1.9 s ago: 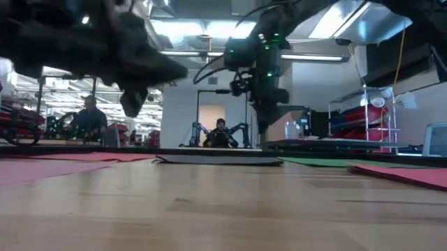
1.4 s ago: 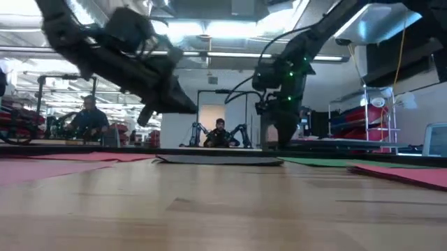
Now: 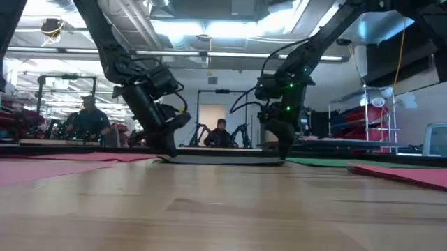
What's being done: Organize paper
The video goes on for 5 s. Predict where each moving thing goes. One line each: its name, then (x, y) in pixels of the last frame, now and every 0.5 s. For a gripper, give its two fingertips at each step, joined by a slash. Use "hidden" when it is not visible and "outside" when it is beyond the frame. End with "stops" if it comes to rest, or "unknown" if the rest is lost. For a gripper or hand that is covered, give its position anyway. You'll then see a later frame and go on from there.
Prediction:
left gripper: (175, 156)/(172, 157) (174, 156)/(171, 157) (174, 156)/(172, 157) (175, 156)/(172, 157) (175, 156)/(172, 156) (175, 155)/(172, 156) (175, 155)/(172, 156) (177, 152)/(174, 154) (176, 149)/(173, 150) (179, 130)/(176, 131) (190, 105)/(187, 108)
right gripper: (281, 160)/(284, 160) (277, 160)/(280, 160) (273, 160)/(276, 160) (269, 159)/(272, 159) (264, 159)/(267, 159) (261, 158)/(264, 158) (260, 158)/(263, 158) (261, 158)/(263, 158) (261, 158)/(263, 158) (262, 153)/(265, 153) (269, 131)/(272, 132)

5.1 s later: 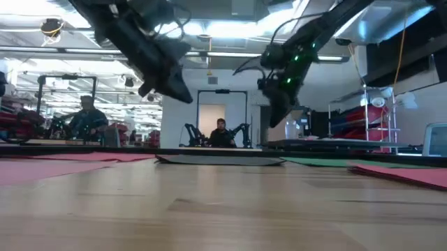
pink paper sheet: (418, 174) (418, 174) (418, 174) (418, 174) (418, 174) (417, 174) (415, 173) (400, 169) (359, 166) (318, 168) (315, 169)
left gripper: (192, 100)/(189, 103) (193, 87)/(190, 91) (181, 73)/(177, 78) (179, 72)/(175, 77) (177, 72)/(173, 78) (178, 76)/(173, 81) (179, 82)/(174, 87) (189, 78)/(184, 84) (226, 75)/(222, 83) (252, 75)/(247, 84) (259, 90)/(253, 97)
right gripper: (270, 127)/(273, 128) (306, 109)/(309, 109) (338, 135)/(342, 135) (341, 147)/(347, 149) (342, 155)/(348, 159) (343, 161)/(348, 163) (351, 166)/(358, 168) (338, 146)/(343, 148) (286, 92)/(291, 93) (271, 89)/(275, 91) (264, 88)/(268, 91)

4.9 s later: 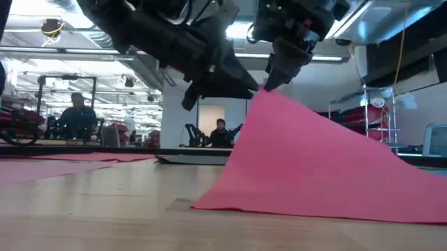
pink paper sheet: (316, 169) (311, 168) (309, 162) (274, 158) (206, 152) (148, 142) (117, 138) (91, 132) (73, 132) (75, 134) (76, 137)
left gripper: (259, 89)/(253, 96) (259, 95)/(255, 100) (257, 101)/(255, 105) (243, 96)/(241, 100) (207, 89)/(203, 92) (168, 91)/(165, 94) (138, 100)/(135, 102) (115, 96)/(112, 96) (104, 97)/(100, 97) (111, 102)/(106, 102) (119, 105)/(110, 107)
right gripper: (265, 89)/(268, 91) (262, 86)/(265, 89) (258, 84)/(262, 86) (253, 70)/(269, 72) (252, 55)/(277, 54) (255, 51)/(279, 49) stops

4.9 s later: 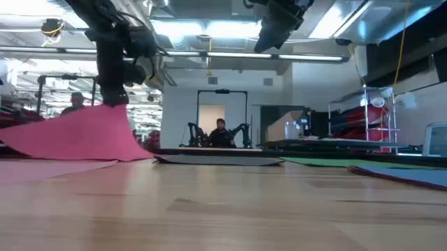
pink paper sheet: (77, 136) (73, 139) (68, 151) (73, 154) (77, 155) stops
left gripper: (117, 105)/(111, 106) (128, 102)/(105, 111) (126, 108)/(94, 127) (116, 119)/(97, 128) (107, 126)/(98, 127) (119, 115)/(112, 117) (147, 78)/(143, 81) (157, 61)/(153, 67) (152, 69)/(148, 76) (160, 81)/(156, 88) (160, 81)/(156, 88)
right gripper: (256, 52)/(279, 49) (256, 52)/(279, 49) (256, 52)/(279, 49) (256, 52)/(278, 48) (256, 52)/(278, 48) (264, 43)/(283, 56) (291, 30)/(314, 54) (328, 47)/(359, 75) (367, 84)/(403, 117) (360, 95)/(375, 138) (366, 163)/(376, 166)

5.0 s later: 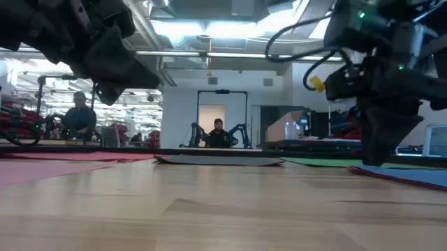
blue paper sheet: (419, 175) (419, 175) (422, 174) (426, 173) (412, 157) (398, 177) (398, 177) (393, 177) (387, 177) (382, 177) (378, 178)
left gripper: (160, 81)/(156, 88) (160, 81)/(156, 88) (160, 81)/(156, 88) (160, 81)/(156, 88) (160, 80)/(156, 87) (184, 43)/(181, 51) (279, 109)/(275, 116) (279, 132)/(274, 138) (279, 155)/(273, 160) (288, 167)/(282, 172) (311, 164)/(304, 170)
right gripper: (366, 163)/(376, 166) (370, 164)/(378, 166) (374, 161)/(381, 164) (379, 159)/(386, 162) (348, 127)/(354, 129) (286, 106)/(289, 109) (316, 82)/(320, 84) (325, 72)/(329, 75) (335, 63)/(339, 66) (341, 58)/(345, 61) (342, 59)/(345, 62)

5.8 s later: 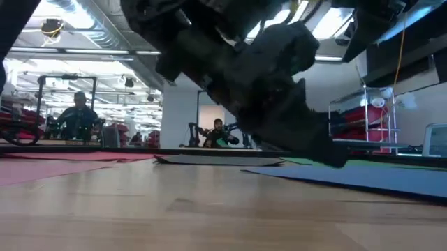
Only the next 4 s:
blue paper sheet: (370, 178) (370, 178) (370, 178) (368, 179) (360, 184) (356, 187) (356, 187) (356, 187) (347, 193)
left gripper: (346, 160)/(340, 167) (343, 141)/(337, 148) (356, 141)/(351, 148) (341, 172)/(335, 178) (266, 170)/(258, 175) (263, 153)/(255, 159) (326, 136)/(320, 146) (323, 174)/(316, 181) (263, 188)/(254, 194)

